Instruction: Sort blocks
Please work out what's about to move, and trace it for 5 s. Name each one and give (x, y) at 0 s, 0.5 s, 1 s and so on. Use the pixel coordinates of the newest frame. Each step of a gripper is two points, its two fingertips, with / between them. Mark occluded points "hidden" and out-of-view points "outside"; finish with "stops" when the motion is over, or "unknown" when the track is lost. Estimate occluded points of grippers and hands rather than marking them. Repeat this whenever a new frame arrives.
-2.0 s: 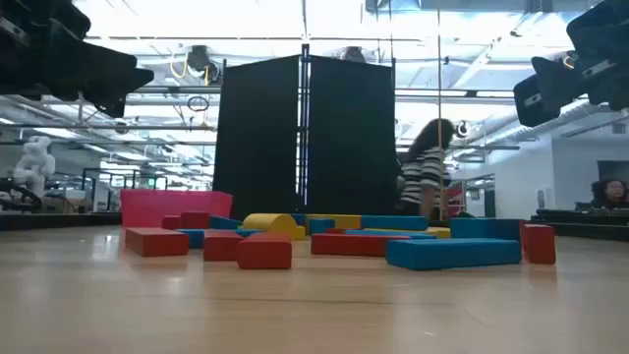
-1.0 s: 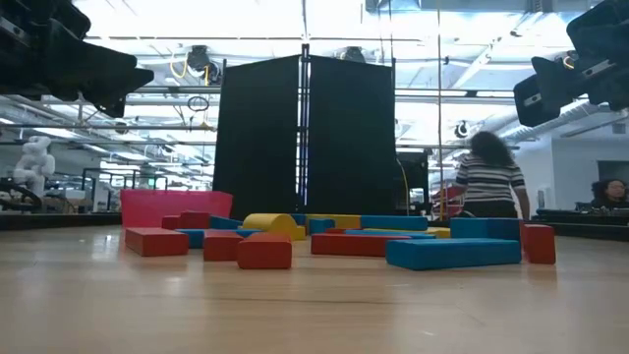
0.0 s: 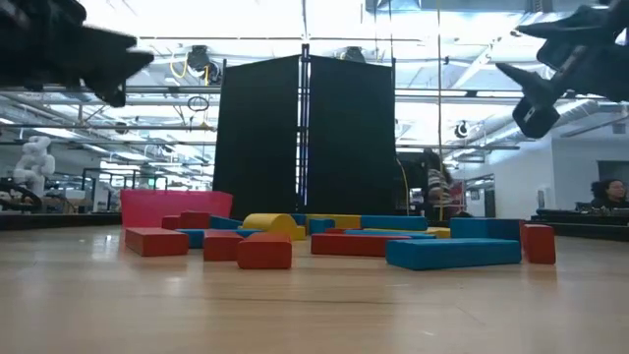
robot's left gripper: (152, 58)/(136, 43) (149, 9)/outside outside outside (281, 92)/(284, 89) (263, 153)/(260, 148) (278, 147)/(277, 147) (283, 166)/(277, 167) (283, 204)/(277, 209) (282, 218)/(277, 220) (281, 207)/(280, 208)
robot's right gripper: (513, 33)/(494, 66) (484, 61)/(478, 88) (500, 17)/(488, 46) (499, 21)/(486, 49) (495, 39)/(482, 67) (492, 54)/(481, 81) (490, 65)/(480, 91) (489, 79)/(480, 104) stops

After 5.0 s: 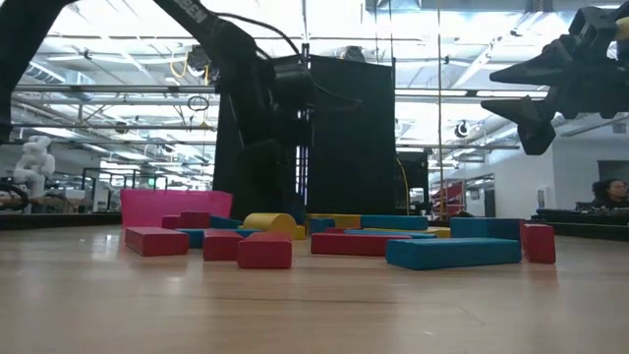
short blue block: (288, 212) (239, 80) (98, 42) (3, 53) hidden hidden hidden hidden hidden hidden hidden
robot's left gripper: (281, 207)/(280, 208) (244, 88)/(244, 79) (92, 34)/(97, 20) outside outside outside outside (219, 81)/(238, 65) (234, 161)/(241, 162) (236, 196)/(237, 199) (228, 224)/(224, 230)

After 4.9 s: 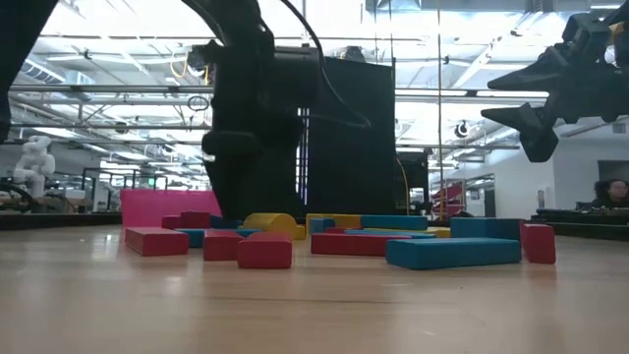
blue rectangular block: (225, 226) (224, 226) (223, 227) (223, 227) (223, 227) (225, 228) (243, 231) (269, 135) (157, 19) (26, 16) hidden
red rectangular block: (182, 227) (175, 227) (171, 227) (171, 227) (171, 227) (160, 228) (148, 228) stops
red cube: (195, 225) (192, 225) (190, 225) stops
robot's left gripper: (231, 215)/(229, 221) (226, 219)/(225, 221) (228, 213)/(228, 213) (238, 188)/(234, 186) (229, 209)/(217, 212) (212, 235)/(204, 240) (225, 228)/(225, 230) (254, 144)/(256, 142) (134, 35)/(137, 29) outside outside

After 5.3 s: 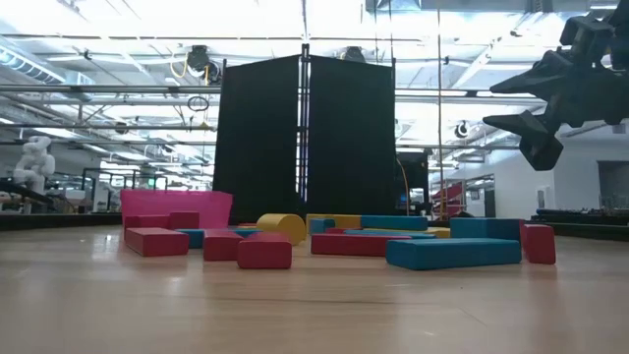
robot's left gripper: outside outside outside outside (159, 46)/(177, 11) (227, 130)/(248, 112) (236, 172)/(248, 167) (238, 201)/(250, 197) (236, 208)/(250, 207) (226, 239)/(238, 247) (226, 247)/(232, 250)

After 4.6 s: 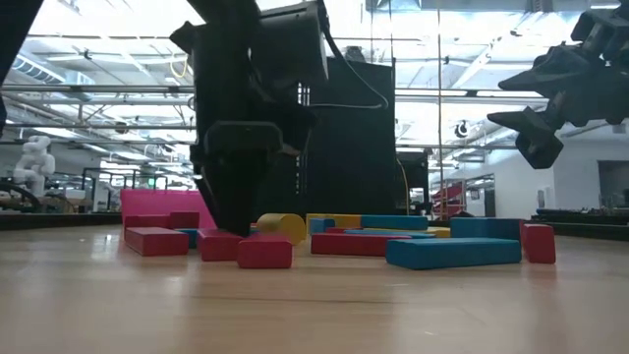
flat blue plank: (218, 238) (218, 235) (234, 203) (273, 80) hidden hidden hidden hidden hidden hidden hidden
robot's left gripper: (224, 246)/(235, 254) (226, 247)/(231, 250) (241, 217)/(246, 217) (292, 82)/(298, 77) outside outside outside outside outside outside outside
robot's right gripper: (498, 90)/(487, 119) (497, 91)/(487, 119) (497, 91)/(487, 119) (497, 93)/(487, 121) (496, 95)/(487, 123) (495, 97)/(486, 126) (491, 101)/(484, 129) (487, 105)/(482, 131) stops

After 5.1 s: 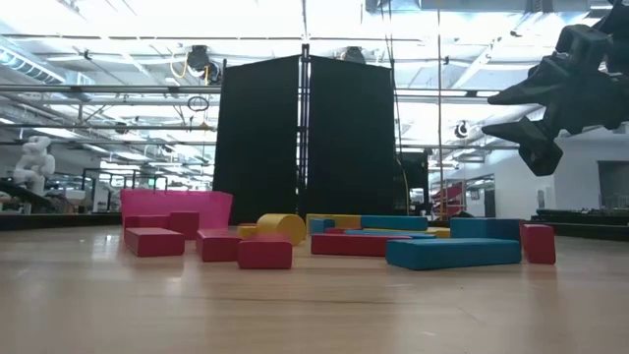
blue rectangular block: (321, 228) (321, 228) (321, 228) (321, 228) (321, 228) (321, 228) (321, 228) (321, 228) (319, 212) (316, 184) (212, 74)
robot's left gripper: outside outside (145, 7)/outside (278, 60)/(292, 36) (304, 139)/(319, 132) (319, 173)/(348, 159) (305, 188)/(336, 177) (308, 224)/(341, 215) (323, 227)/(335, 224) (312, 192)/(319, 190) (217, 70)/(221, 65)

